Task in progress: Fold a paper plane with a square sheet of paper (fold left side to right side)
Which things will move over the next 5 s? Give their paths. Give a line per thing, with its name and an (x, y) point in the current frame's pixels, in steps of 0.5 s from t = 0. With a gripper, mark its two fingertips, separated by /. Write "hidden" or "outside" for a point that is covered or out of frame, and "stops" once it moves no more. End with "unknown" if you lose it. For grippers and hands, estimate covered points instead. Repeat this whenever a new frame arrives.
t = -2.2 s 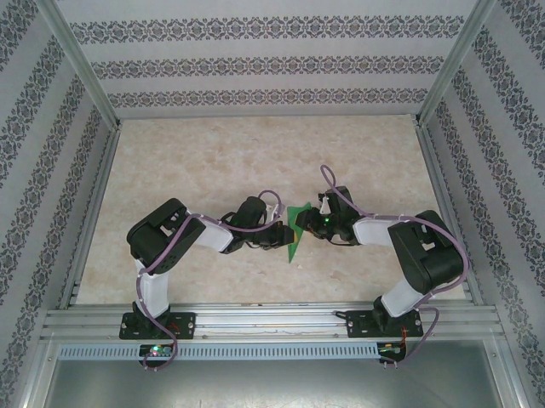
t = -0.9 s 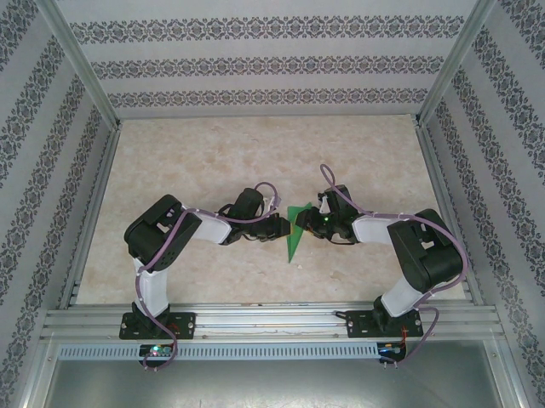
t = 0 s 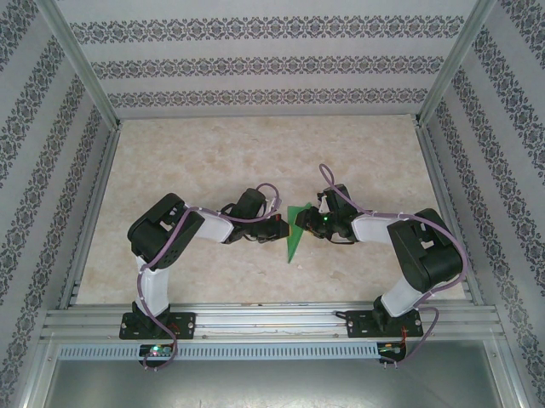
robot's left gripper: (290, 234)/(290, 234) (290, 234)/(290, 234) (290, 234)/(290, 234) (290, 234)/(290, 234) (290, 234)/(290, 234) (290, 234)/(290, 234) (291, 235)/(291, 235) (291, 235)/(291, 235) (283, 233)/(290, 231) (264, 216)/(273, 214) (262, 228)/(267, 227)
robot's right gripper: (296, 223)/(303, 227) (296, 223)/(302, 227) (298, 221)/(304, 225) (300, 217)/(300, 217) (298, 223)/(298, 223) (300, 225)/(300, 225) stops

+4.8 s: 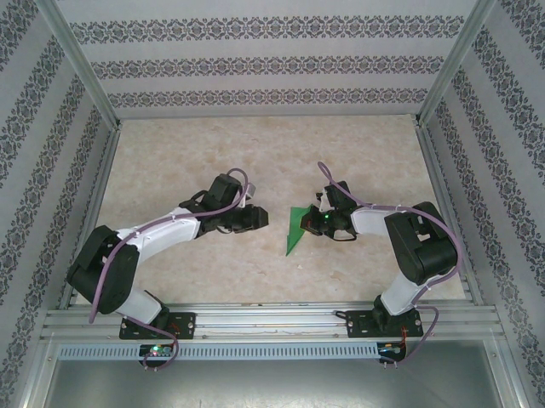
robot's left gripper: (261, 224)/(268, 222) (271, 233)/(274, 232) (290, 236)/(294, 235) (296, 242)/(298, 241) (294, 245)/(297, 244) (294, 249)/(296, 248) (294, 250)/(296, 250) (294, 251)/(295, 251) (291, 253)/(292, 253) stops
robot's right gripper: (301, 228)/(301, 228) (301, 228)/(301, 228) (300, 227)/(300, 227) (300, 227)/(300, 227) (299, 227)/(299, 227) (299, 227)/(299, 227) (299, 227)/(299, 227) (302, 216)/(303, 216) (309, 225)/(309, 225) (295, 226)/(295, 226) (296, 225)/(296, 225)

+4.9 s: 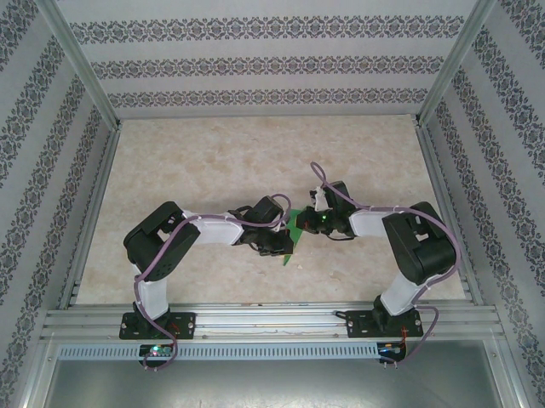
robot's right gripper: (295, 224)/(295, 224) (298, 223)/(299, 223) (306, 213)/(306, 213) (312, 205)/(312, 205) (312, 206)/(312, 206) (294, 235)/(294, 235) (292, 242)/(292, 242) (294, 239)/(294, 239) (306, 219)/(306, 220) (297, 214)/(297, 214) (294, 228)/(294, 228)

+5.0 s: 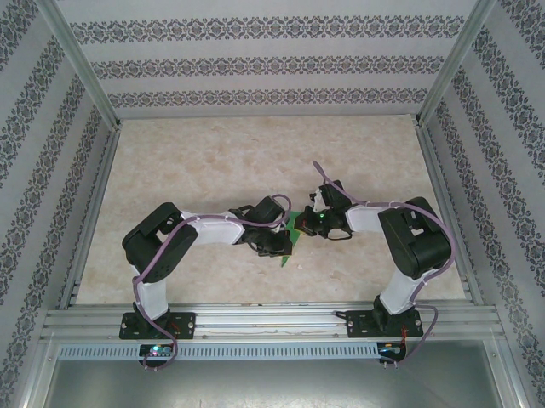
robot's left gripper: (289, 255)/(290, 255) (293, 253)/(294, 253) (290, 260)/(291, 260) (288, 263)/(289, 263) (289, 264)/(290, 264) (287, 275)/(288, 275) (290, 247)/(291, 247) (294, 251)/(295, 250) (291, 258)/(292, 258) (285, 270)/(286, 270) (282, 272)/(283, 272)

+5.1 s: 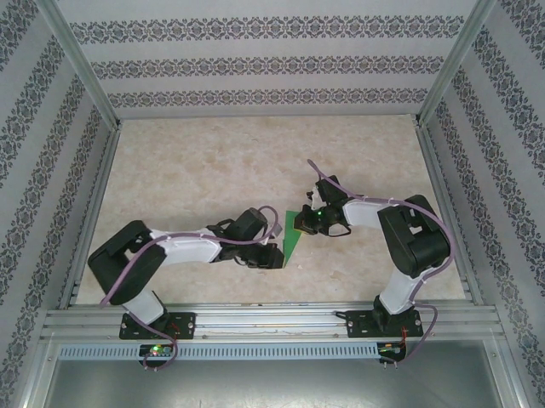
green folded paper: (291, 230) (295, 230) (295, 230) (295, 230) (295, 230) (295, 230) (295, 230) (295, 230) (293, 225) (290, 213) (286, 215)
robot's left gripper: (281, 266)/(284, 266) (249, 225)/(261, 226) (218, 217)/(245, 222) (206, 214)/(234, 221) (203, 216)/(232, 224) (203, 216)/(232, 225) (203, 217)/(232, 225) (203, 217)/(232, 225) (203, 218)/(231, 227) (202, 217)/(230, 220) (202, 213)/(229, 212)
robot's right gripper: (295, 228)/(296, 228) (301, 210)/(313, 213) (306, 218)/(336, 221) (296, 217)/(328, 218) (285, 217)/(306, 218) (288, 221)/(303, 223) (291, 224)/(300, 226) (295, 230)/(300, 231) (301, 226)/(301, 226) (301, 214)/(301, 214) (294, 214)/(294, 214)

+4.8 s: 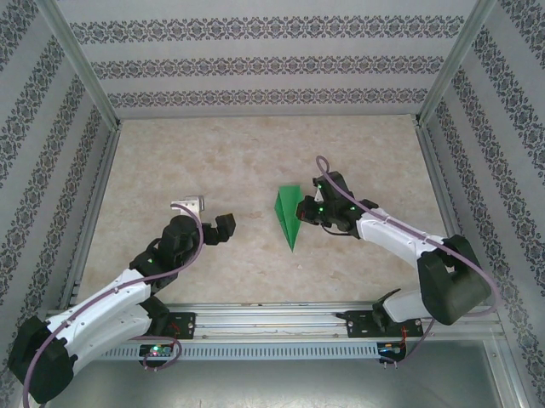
robot's left gripper: (202, 214)/(230, 215) (205, 215)/(233, 212) (208, 214)/(235, 212) (208, 213)/(236, 211) (198, 206)/(227, 205) (191, 209)/(220, 212) (187, 213)/(218, 218) stops
robot's right gripper: (298, 212)/(298, 212) (289, 219)/(289, 219) (289, 219)/(290, 220) (290, 215)/(300, 218) (296, 217)/(321, 220) (287, 225)/(314, 224) (274, 229)/(300, 227) (275, 229)/(292, 228) (279, 229)/(292, 228) stops

